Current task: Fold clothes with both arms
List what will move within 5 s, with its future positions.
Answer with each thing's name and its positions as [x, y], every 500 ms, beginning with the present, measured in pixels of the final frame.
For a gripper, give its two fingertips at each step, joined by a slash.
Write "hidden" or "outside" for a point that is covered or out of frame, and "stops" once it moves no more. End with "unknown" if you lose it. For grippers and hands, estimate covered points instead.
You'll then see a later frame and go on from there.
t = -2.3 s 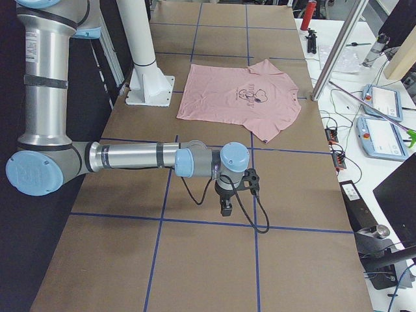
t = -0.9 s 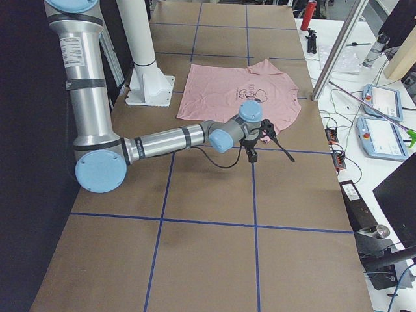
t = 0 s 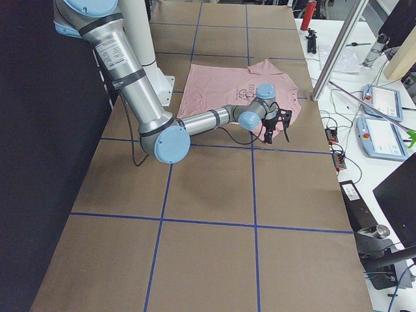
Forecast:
robot's left gripper: outside outside outside outside outside outside outside outside [244, 12]/[242, 15] [256, 36]/[256, 41] [266, 51]/[266, 57]
robot's right gripper: [273, 130]/[270, 143] [272, 135]/[269, 145] [271, 137]/[268, 145] [269, 138]/[267, 144] [268, 138]/[268, 139] [273, 119]/[273, 120] [270, 109]/[270, 110] [268, 96]/[265, 105] [264, 85]/[260, 98] [258, 86]/[255, 101] [256, 90]/[252, 104]

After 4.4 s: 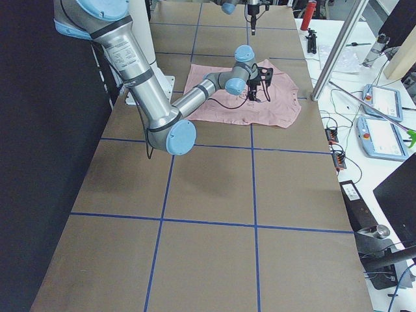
robot's left gripper: [255, 33]/[254, 38] [266, 51]/[265, 56] [268, 55]/[267, 61] [267, 58]/[267, 62] [267, 61]/[267, 63] [269, 63]/[269, 63] [266, 76]/[266, 76] [269, 79]/[270, 80] [266, 73]/[268, 75] [251, 68]/[252, 69] [249, 68]/[250, 69]
robot's right gripper: [259, 86]/[255, 100] [257, 89]/[253, 104] [251, 94]/[246, 109] [249, 95]/[245, 110] [249, 96]/[245, 110] [249, 96]/[244, 110] [247, 94]/[243, 108] [245, 93]/[241, 107] [240, 91]/[235, 106] [221, 92]/[214, 105] [201, 99]/[192, 108]

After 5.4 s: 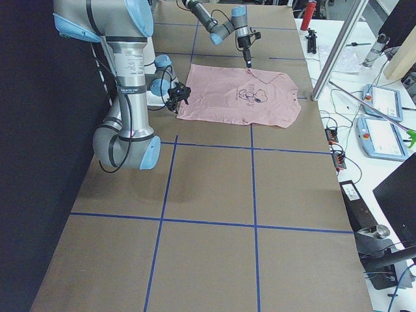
robot's left gripper: [249, 68]/[250, 68] [248, 68]/[250, 69] [249, 68]/[250, 69] [249, 68]/[250, 69] [244, 65]/[247, 65] [216, 67]/[219, 68] [203, 65]/[206, 69] [200, 62]/[203, 67] [195, 62]/[198, 68] stops
robot's right gripper: [187, 105]/[178, 113] [183, 110]/[174, 118] [183, 112]/[174, 120] [181, 115]/[177, 119] [178, 114]/[178, 114] [178, 109]/[178, 109] stops

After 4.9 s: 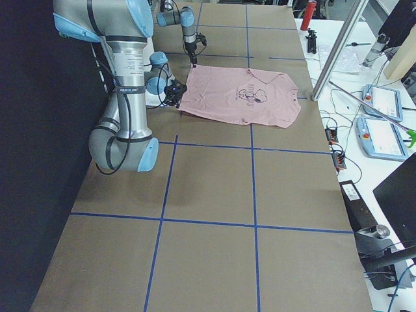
pink T-shirt: [239, 96] [239, 95] [238, 95] [237, 95] [232, 93] [236, 93] [246, 93] [252, 93] [254, 93] stops
robot's left gripper: [193, 63]/[195, 68] [192, 64]/[195, 69] [192, 66]/[193, 67] [187, 63]/[187, 64] [177, 56]/[177, 57] [204, 56]/[204, 56] [233, 41]/[233, 41] [241, 39]/[241, 39] [245, 42]/[245, 42] [259, 51]/[259, 51] [272, 61]/[272, 61]
robot's right gripper: [179, 108]/[178, 108] [179, 108]/[178, 108] [179, 107]/[178, 108] [178, 105]/[178, 106] [173, 100]/[173, 100] [208, 104]/[207, 104] [236, 98]/[236, 98] [258, 100]/[258, 100] [275, 98]/[275, 98] [283, 106]/[283, 106] [282, 116]/[281, 116]

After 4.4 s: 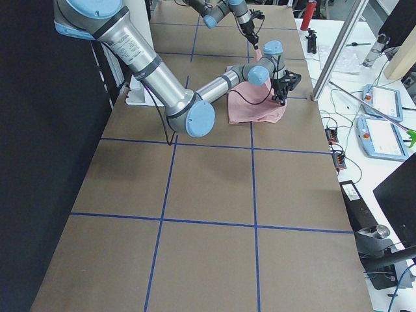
pink T-shirt: [256, 93] [256, 93] [256, 93] [256, 93] [256, 93] [256, 93] [256, 93] [256, 93] [256, 93] [253, 93] [243, 95]
robot's left gripper: [257, 50]/[257, 50] [271, 60]/[272, 60] [274, 62]/[274, 62] [272, 61]/[272, 61] [270, 60]/[271, 61] [267, 57]/[267, 58] stops
robot's right gripper: [283, 105]/[283, 105] [282, 115]/[281, 115] [282, 117]/[282, 117] [283, 114]/[282, 116] [281, 106]/[277, 111] [253, 105]/[248, 112] [241, 110]/[235, 117] [240, 114]/[233, 121] [240, 116]/[233, 123] [234, 118]/[234, 119] [206, 111]/[206, 111]

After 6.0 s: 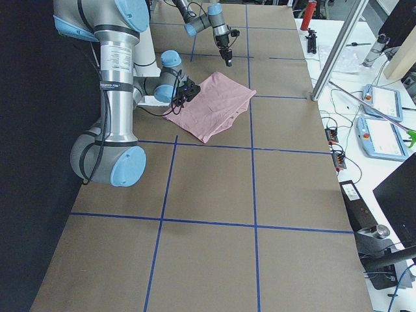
pink T-shirt: [211, 106] [211, 106] [212, 105] [214, 103] [216, 101] [227, 96] [239, 91] stops
robot's left gripper: [230, 67]/[231, 67] [214, 72]/[216, 75] [214, 72]/[216, 75] [216, 73]/[217, 75] [221, 71]/[221, 71] [249, 65]/[249, 65] [275, 65]/[275, 65] [271, 62]/[273, 62] [265, 56]/[267, 56] [264, 53]/[266, 53] [263, 54]/[265, 53]
robot's right gripper: [191, 99]/[183, 107] [220, 98]/[208, 110] [222, 99]/[211, 111] [224, 102]/[213, 114] [225, 104]/[214, 116] [227, 100]/[216, 113] [224, 94]/[214, 106] [215, 83]/[206, 94] [215, 86]/[206, 96] [213, 92]/[205, 100] [210, 95]/[202, 103]

